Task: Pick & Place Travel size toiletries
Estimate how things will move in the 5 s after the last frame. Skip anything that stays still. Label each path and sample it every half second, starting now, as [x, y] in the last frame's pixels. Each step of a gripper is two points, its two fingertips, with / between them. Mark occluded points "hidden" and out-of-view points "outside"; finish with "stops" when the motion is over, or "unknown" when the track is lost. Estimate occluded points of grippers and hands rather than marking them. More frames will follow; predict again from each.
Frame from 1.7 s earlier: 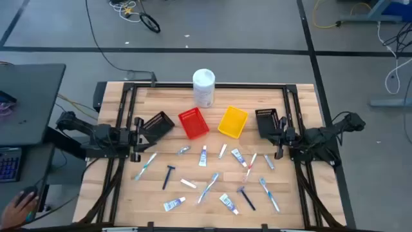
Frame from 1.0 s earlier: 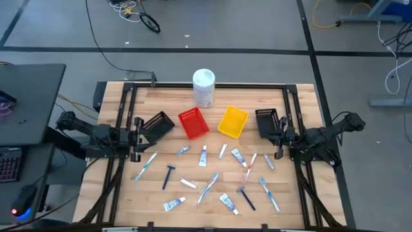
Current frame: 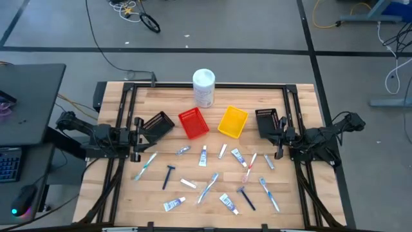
robot's left gripper: [158, 136]/[157, 144] [157, 136]/[157, 144] [158, 136]/[157, 144] [158, 136]/[157, 144] [158, 136]/[157, 144] [157, 140]/[155, 147] [157, 142]/[154, 149] [153, 124]/[153, 132] [161, 135]/[162, 143] [154, 144]/[158, 151] [143, 154]/[150, 160]
robot's right gripper: [261, 133]/[261, 133] [261, 133]/[261, 133] [261, 133]/[261, 133] [261, 133]/[261, 133] [261, 133]/[261, 133] [262, 132]/[262, 132] [264, 126]/[264, 126] [267, 120]/[268, 119] [258, 133]/[258, 128] [262, 111]/[265, 107] [263, 108]/[266, 105]

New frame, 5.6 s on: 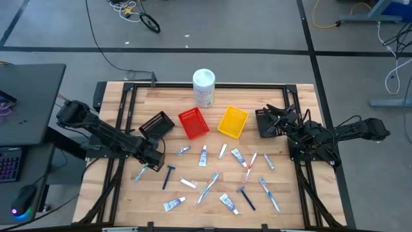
green and white toothbrush: [146, 166] [152, 167] [159, 147] [164, 127] stops
robot's left gripper: [146, 160]/[153, 164] [156, 164]/[156, 164] [171, 142]/[172, 143] [173, 115]/[174, 116] [168, 119]/[169, 120] [166, 121]/[168, 123] [162, 118]/[167, 124] [175, 126]/[179, 132] [181, 144]/[184, 150] [180, 144]/[183, 150] [184, 148]/[186, 154]
robot's right gripper: [263, 108]/[266, 104] [263, 108]/[266, 105] [264, 107]/[267, 104] [263, 107]/[267, 104] [260, 112]/[262, 108] [249, 127]/[250, 123] [233, 135]/[235, 130] [216, 135]/[218, 130] [216, 127]/[218, 123] [216, 120]/[219, 116] [215, 120]/[218, 116]

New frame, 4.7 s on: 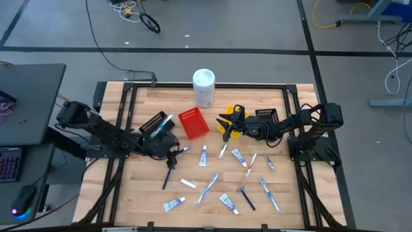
silver nail clipper: [183, 150] [185, 150] [192, 151] [205, 148] [198, 124] [190, 117] [191, 122] stops
robot's left gripper: [180, 145]/[183, 152] [186, 148]/[188, 154] [191, 151]/[192, 153] [204, 146]/[205, 148] [198, 124]/[199, 126] [191, 118]/[192, 119] [190, 117]/[193, 121] [197, 116]/[199, 120] [207, 133]/[209, 136] [199, 150]/[202, 155] [197, 146]/[199, 152]
robot's right gripper: [216, 119]/[219, 115] [215, 123]/[217, 118] [214, 126]/[216, 122] [215, 129]/[216, 124] [215, 129]/[217, 125] [217, 131]/[218, 127] [217, 131]/[218, 127] [212, 133]/[213, 128] [212, 122]/[213, 117] [200, 125]/[200, 119] [208, 160]/[207, 154]

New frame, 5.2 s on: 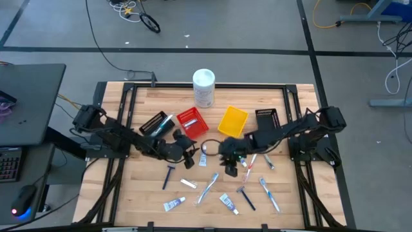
small toothpaste tube: [239, 157] hidden hidden hidden [235, 146] [232, 123] stops
robot's left gripper: [197, 142]/[200, 148] [198, 132]/[201, 137] [198, 131]/[200, 137] [198, 131]/[200, 137] [198, 133]/[201, 139] [198, 134]/[201, 139] [199, 135]/[202, 139] [199, 135]/[202, 140] [199, 135]/[202, 139] [202, 133]/[205, 138] [203, 132]/[206, 138]
robot's right gripper: [222, 165]/[222, 160] [241, 162]/[244, 158] [240, 163]/[245, 157] [239, 161]/[243, 157] [230, 161]/[232, 159] [231, 125]/[232, 122] [235, 119]/[237, 117] [233, 122]/[235, 116] [233, 143]/[234, 136] [247, 170]/[246, 163] [234, 168]/[234, 161]

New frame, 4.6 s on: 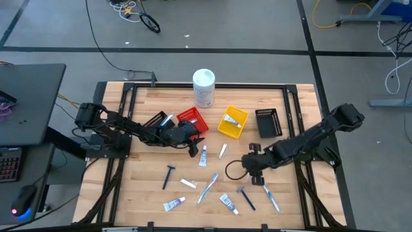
dark blue razor: [247, 198] [247, 198] [247, 198] [247, 197] [246, 196] [246, 178] [245, 148] hidden hidden hidden hidden
robot's left gripper: [202, 133]/[205, 138] [204, 132]/[206, 137] [205, 140]/[207, 146] [204, 136]/[206, 142] [204, 129]/[206, 135] [203, 125]/[206, 131] [203, 127]/[206, 131] [203, 130]/[206, 135] [203, 129]/[206, 134] [202, 125]/[205, 130] [201, 122]/[204, 127]
robot's right gripper: [246, 172]/[245, 165] [232, 168]/[232, 160] [231, 188]/[230, 181] [245, 205]/[247, 199] [247, 196]/[249, 191] [244, 185]/[245, 183] [252, 132]/[253, 131] [273, 122]/[274, 121] [266, 124]/[270, 121] [225, 118]/[229, 115] [220, 139]/[221, 134]

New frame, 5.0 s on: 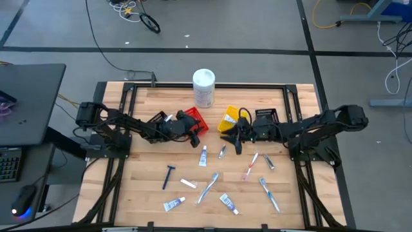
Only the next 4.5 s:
blue and white toothbrush: [208, 188] [208, 188] [208, 188] [208, 188] [208, 188] [208, 188] [207, 189] [206, 188] [203, 182] [189, 165]
robot's left gripper: [201, 122]/[204, 127] [202, 125]/[205, 130] [205, 155]/[206, 161] [205, 161]/[208, 167] [217, 177]/[218, 184] [209, 178]/[212, 184] [205, 187]/[207, 193] [204, 187]/[206, 193] [201, 183]/[202, 184] [186, 163]/[187, 164]
robot's right gripper: [220, 139]/[221, 134] [222, 153]/[222, 148] [222, 150]/[222, 145] [222, 135]/[223, 129] [221, 131]/[222, 125] [221, 131]/[222, 125] [222, 140]/[222, 135] [223, 147]/[224, 142] stops

